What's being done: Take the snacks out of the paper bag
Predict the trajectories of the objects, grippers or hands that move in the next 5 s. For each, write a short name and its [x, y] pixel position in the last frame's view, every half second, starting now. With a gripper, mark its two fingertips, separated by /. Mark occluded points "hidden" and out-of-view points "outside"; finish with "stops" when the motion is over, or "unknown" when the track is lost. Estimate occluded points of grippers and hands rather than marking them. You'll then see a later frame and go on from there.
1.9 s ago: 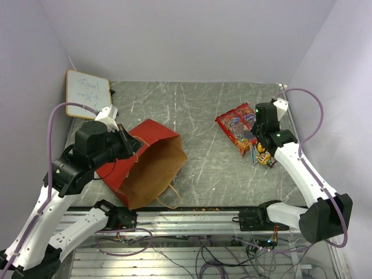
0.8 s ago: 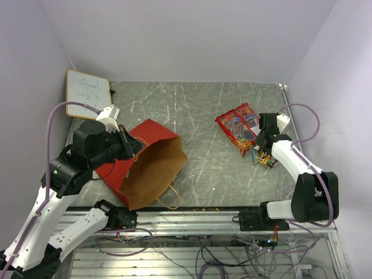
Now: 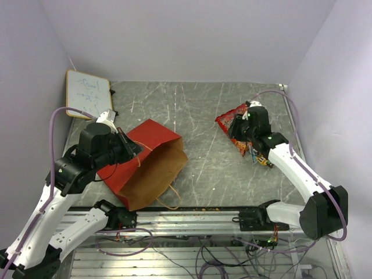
red paper bag: [144, 164] [140, 164] [138, 164] [136, 163] [135, 167] [133, 169] [134, 168] [138, 165] [150, 159] [164, 161] [173, 159]
robot's left gripper: [143, 148]/[143, 148] [137, 152]/[137, 152] [136, 151]/[136, 151] [138, 142]/[138, 142] [138, 142]/[138, 142] [146, 140]/[146, 140] [149, 135]/[149, 135] [151, 135]/[151, 135] [149, 142]/[149, 142] [151, 138]/[151, 138] [158, 125]/[158, 125]
robot's right gripper: [228, 132]/[235, 133] [187, 150]/[192, 144] [152, 189]/[150, 177] [128, 182]/[124, 171] [125, 183]/[121, 170] [124, 192]/[117, 178] [121, 192]/[118, 185] [137, 163]/[137, 162] [151, 154]/[152, 154] [160, 158]/[160, 157] [177, 163]/[177, 162]

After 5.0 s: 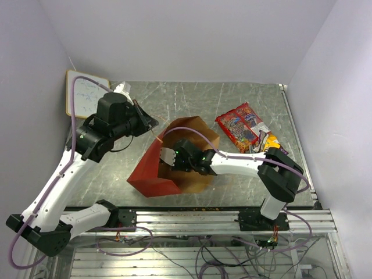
red paper bag: [173, 159] [171, 157] [177, 161] [166, 158] [164, 154] [156, 152] stops
light blue and silver snack packet: hidden [169, 157] [174, 131] [178, 102] [177, 83] [228, 94] [249, 134] stops
robot's left gripper: [158, 122]/[158, 122] [153, 121]/[153, 121] [151, 124]/[151, 124] [135, 133]/[135, 133] [150, 113]/[150, 113] [140, 127]/[142, 127] [123, 129]/[144, 125] [113, 122]/[135, 119] [114, 122]/[136, 118] [116, 116]/[137, 111] [96, 115]/[115, 110]
robot's right gripper: [178, 163]/[178, 163] [177, 161]/[177, 160] [172, 134]/[172, 134] [188, 102]/[188, 102] [165, 92]/[166, 91] [232, 99]/[232, 99] [252, 127]/[252, 127] [246, 130]/[251, 131] [233, 125]/[254, 127] [244, 115]/[267, 117] [281, 112]/[303, 116]

